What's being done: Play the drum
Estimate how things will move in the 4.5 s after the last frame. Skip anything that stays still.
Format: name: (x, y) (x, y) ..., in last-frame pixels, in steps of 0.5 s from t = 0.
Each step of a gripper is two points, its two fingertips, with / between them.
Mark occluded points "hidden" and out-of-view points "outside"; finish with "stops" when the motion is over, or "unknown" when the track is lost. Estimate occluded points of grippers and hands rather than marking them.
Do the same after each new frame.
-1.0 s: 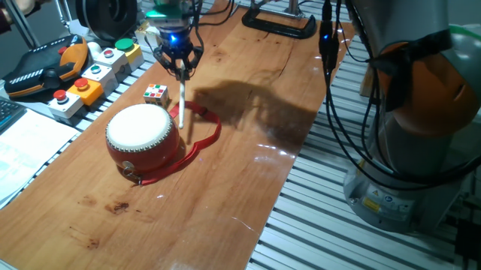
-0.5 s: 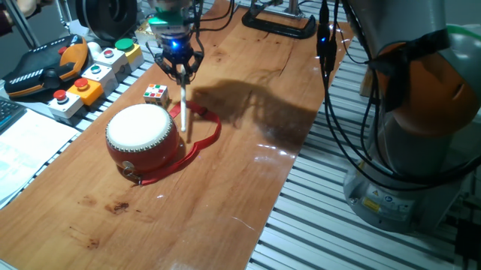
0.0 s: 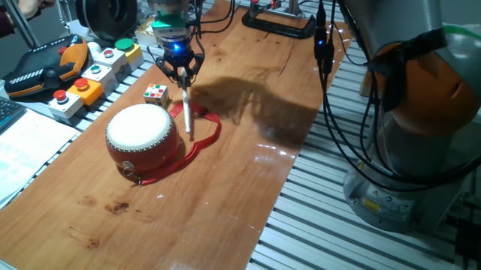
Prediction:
white drumstick: (186, 100) (186, 103) (188, 108) (190, 113) (195, 113) stops
gripper: (181, 85)/(186, 85) (181, 88)/(186, 88) (182, 91)/(186, 91) (179, 92)/(188, 92) (176, 88)/(186, 87) (175, 84)/(175, 84) (174, 79)/(174, 79) (173, 74)/(173, 74) stops

